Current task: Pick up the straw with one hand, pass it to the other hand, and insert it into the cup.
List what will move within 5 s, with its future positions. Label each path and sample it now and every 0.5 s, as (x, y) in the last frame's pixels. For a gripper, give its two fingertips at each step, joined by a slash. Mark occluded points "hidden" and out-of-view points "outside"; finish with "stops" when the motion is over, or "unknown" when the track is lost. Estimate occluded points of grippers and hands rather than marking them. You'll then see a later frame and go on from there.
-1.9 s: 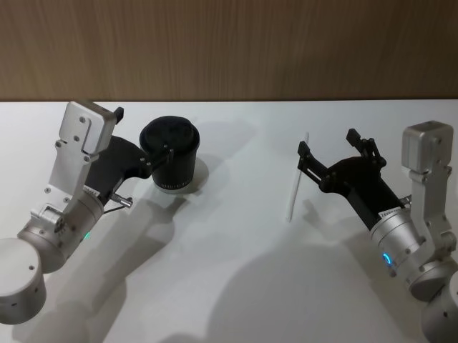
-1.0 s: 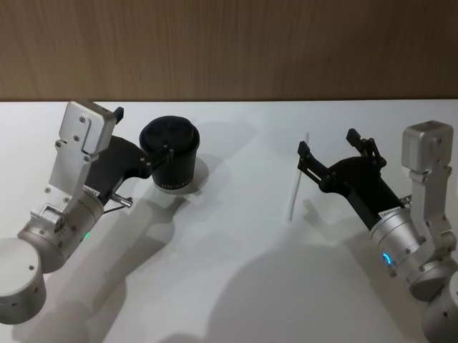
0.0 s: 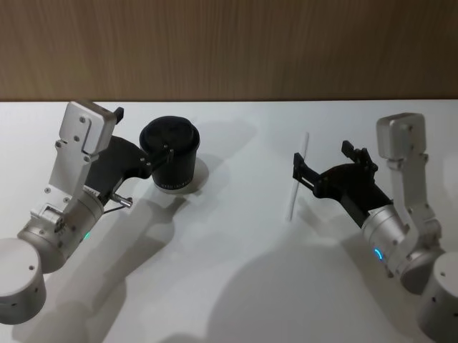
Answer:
white straw: (298, 176) (298, 176) (298, 176) (298, 176) (299, 175) (296, 173) (289, 171) (292, 147) (288, 105) (275, 70) (235, 57)
robot's right gripper: (299, 156)/(345, 143) (297, 176)/(341, 166) (291, 187)/(332, 176) (284, 194)/(325, 182) (286, 194)/(317, 185) (296, 193)/(306, 189) (300, 193)/(302, 192) (307, 174)/(309, 173) (311, 135)/(312, 135) (297, 100)/(298, 100) (259, 84)/(260, 83)

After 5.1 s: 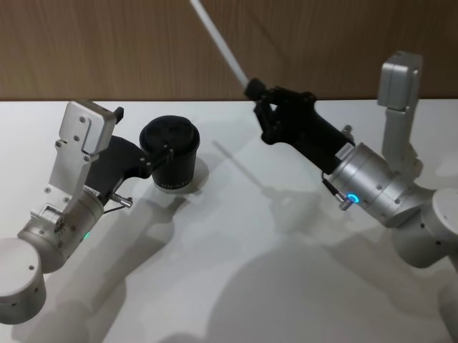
white straw: (228, 54) (197, 56) (188, 57) (185, 57) stops
robot's left gripper: (121, 110)/(169, 134) (121, 110)/(169, 134) (114, 101)/(164, 124) (110, 96)/(157, 117) (117, 92)/(156, 110) (132, 75)/(164, 88) (145, 57)/(171, 66) (153, 43)/(176, 49) (164, 36)/(187, 40) (175, 32)/(197, 35) (177, 28)/(189, 29)
robot's right gripper: (249, 84)/(250, 83) (222, 85)/(223, 84) (213, 86)/(214, 85) stops

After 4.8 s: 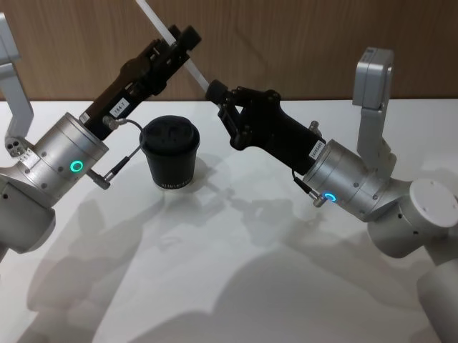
white straw: (184, 57) (183, 57) (170, 56) (159, 55) (157, 57) (156, 61) (144, 63) (131, 63) (130, 64) (130, 61) (133, 64)
robot's left gripper: (177, 29)/(194, 31) (176, 29)/(181, 29) (167, 35)/(168, 35) (154, 36)/(155, 36) (157, 40)/(158, 40) (158, 47)/(159, 48) (144, 46)/(146, 47) (133, 50)/(135, 52) (132, 55)/(134, 56) (131, 50)/(133, 51) (134, 49)/(135, 50)
robot's right gripper: (210, 86)/(211, 85) (210, 86)/(211, 85) (210, 86)/(211, 85) (201, 90)/(213, 77) (192, 97)/(220, 70) (190, 101)/(224, 68) stops

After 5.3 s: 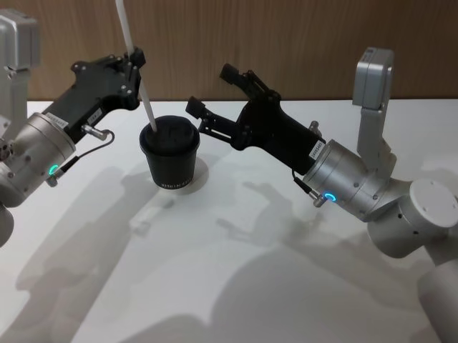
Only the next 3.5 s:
white straw: (135, 66) (138, 71) (140, 76) (144, 99) (148, 126) stops
robot's left gripper: (137, 51)/(139, 52) (140, 54)/(142, 55) (140, 57)/(142, 58) (141, 64)/(143, 65) (136, 68)/(153, 75) (120, 76)/(157, 90) (106, 87)/(152, 103) (99, 100)/(145, 116)
robot's right gripper: (190, 101)/(224, 68) (190, 101)/(224, 68) (190, 101)/(224, 68) (190, 101)/(224, 68) (190, 101)/(224, 68) (189, 101)/(224, 68) (187, 99)/(222, 65) (194, 117)/(230, 83)

